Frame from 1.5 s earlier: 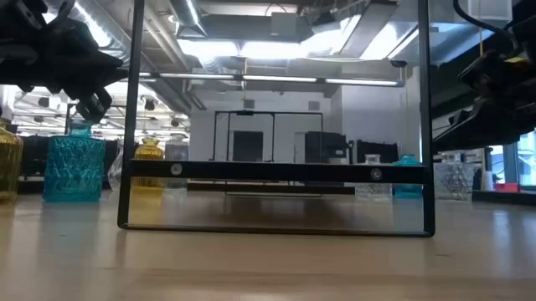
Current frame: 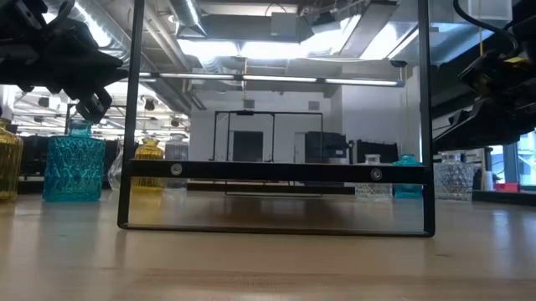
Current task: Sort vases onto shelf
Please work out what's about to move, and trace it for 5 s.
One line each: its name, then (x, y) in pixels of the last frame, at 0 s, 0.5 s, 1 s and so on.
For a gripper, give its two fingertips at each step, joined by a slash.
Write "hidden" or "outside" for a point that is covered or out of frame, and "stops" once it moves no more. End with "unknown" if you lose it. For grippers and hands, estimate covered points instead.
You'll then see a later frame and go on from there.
robot's left gripper: (126, 75)/(122, 67) (126, 75)/(122, 67) (126, 75)/(122, 67) (146, 83)/(146, 78) (135, 67)/(135, 61) (129, 34)/(127, 27) outside (156, 37)/(159, 35) (169, 104)/(181, 96) (174, 125)/(186, 123) (175, 136)/(187, 136)
robot's right gripper: (433, 147)/(427, 148) (431, 147)/(425, 148) (426, 139)/(421, 140) (413, 20)/(409, 36) outside/(423, 13) outside outside outside outside outside outside

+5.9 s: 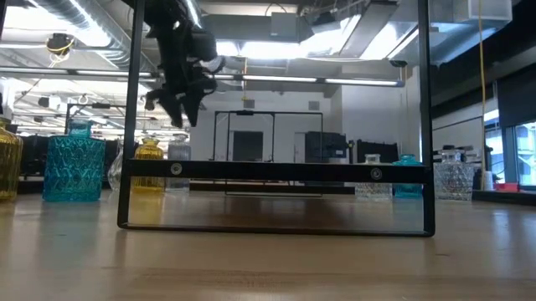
tall clear ribbed vase: (178, 163) (179, 163) (180, 163) (182, 163) (182, 163) (182, 163) (178, 162) (180, 143) (218, 98) (259, 93) (263, 123)
small yellow textured vase: (148, 164) (148, 164) (148, 164) (148, 164) (148, 164) (148, 164) (148, 164) (133, 163) (111, 162) stops
robot's left gripper: (183, 126)/(194, 125) (175, 129)/(186, 128) (177, 136)/(189, 135) (177, 133)/(189, 131) (171, 130)/(183, 129) (173, 140)/(185, 140) (176, 143)/(177, 143) (173, 114)/(174, 114) (208, 43)/(209, 41) (245, 72)/(247, 71) (258, 103)/(259, 101)

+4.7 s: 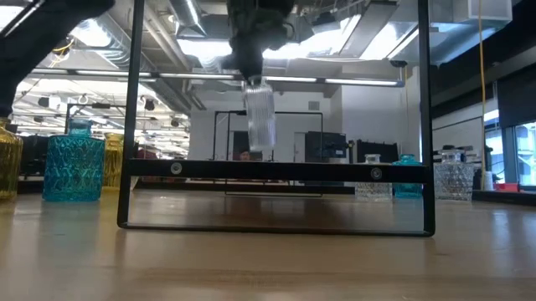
tall clear ribbed vase: (260, 115) (265, 129) (275, 132) (274, 133) stops
robot's left gripper: (255, 88)/(256, 87) (260, 104)/(262, 102) (269, 104)/(271, 103) (267, 105)/(269, 103) (265, 105)/(270, 101) (237, 42)/(241, 33) outside outside outside outside outside
robot's right gripper: outside outside outside outside outside outside outside (366, 68)/(372, 74) (401, 122)/(411, 123) (399, 144)/(409, 144) (397, 157)/(406, 156)

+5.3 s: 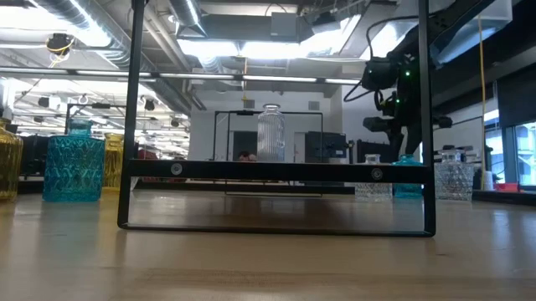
tapered teal glass vase: (407, 177) (400, 177) (400, 172) (394, 156) (385, 132) (372, 106) (327, 94) (299, 134) (289, 130) (283, 131) (277, 132)
short clear textured vase: (373, 178) (373, 178) (372, 178) (366, 178) (361, 178) stops
robot's left gripper: outside outside outside outside outside outside outside outside outside (180, 37)/(181, 18) (199, 103)/(203, 84)
robot's right gripper: (395, 162)/(405, 161) (394, 167)/(395, 167) (401, 161)/(401, 161) (398, 148)/(398, 148) (383, 100)/(383, 100) (377, 82)/(377, 82) (333, 68)/(333, 68) (293, 92)/(293, 92) (289, 71)/(289, 71) (328, 98)/(328, 98) (298, 120)/(298, 120)

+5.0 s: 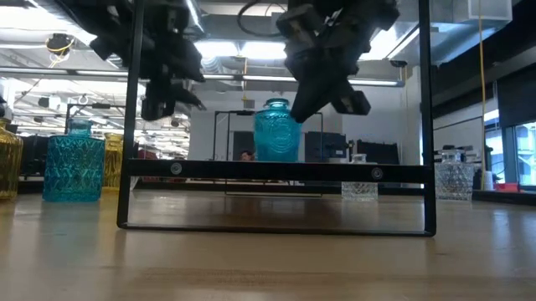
robot's left gripper: (199, 103)/(203, 84) (222, 138)/(229, 121) (238, 137)/(246, 122) (241, 136)/(248, 120) (242, 137)/(249, 122) (244, 133)/(251, 118) (240, 81)/(243, 64) (207, 2)/outside (176, 21)/(174, 2) (177, 28)/(178, 10) (178, 30)/(178, 13)
robot's right gripper: (298, 120)/(298, 120) (290, 122)/(290, 122) (290, 124)/(290, 124) (289, 126)/(289, 126) (290, 127)/(290, 127) (314, 116)/(314, 116) (369, 85)/(369, 85) (360, 58)/(360, 58) (477, 48)/(477, 48) outside outside

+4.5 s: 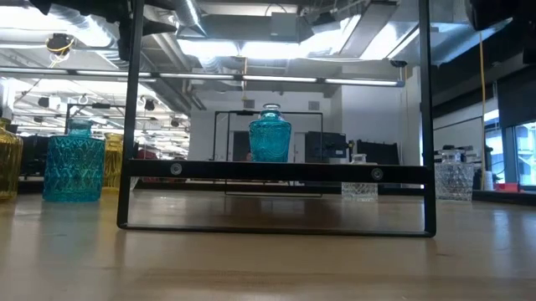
yellow diamond-patterned vase: hidden hidden hidden (529, 154) (389, 102) (296, 85) (279, 110) (271, 116) (276, 125) (281, 129) (288, 129)
robot's left gripper: (177, 28)/(178, 10) (178, 30)/(178, 13) (178, 31)/(179, 13) (177, 33)/(178, 15) (176, 35)/(178, 17) (175, 35)/(176, 17) (170, 43)/(171, 26) stops
robot's right gripper: outside outside outside outside (362, 35)/(362, 35) (297, 66)/(298, 67) (282, 94)/(284, 96) (280, 95)/(282, 97) (278, 95)/(284, 100) (313, 80)/(317, 84) (325, 84)/(329, 88)

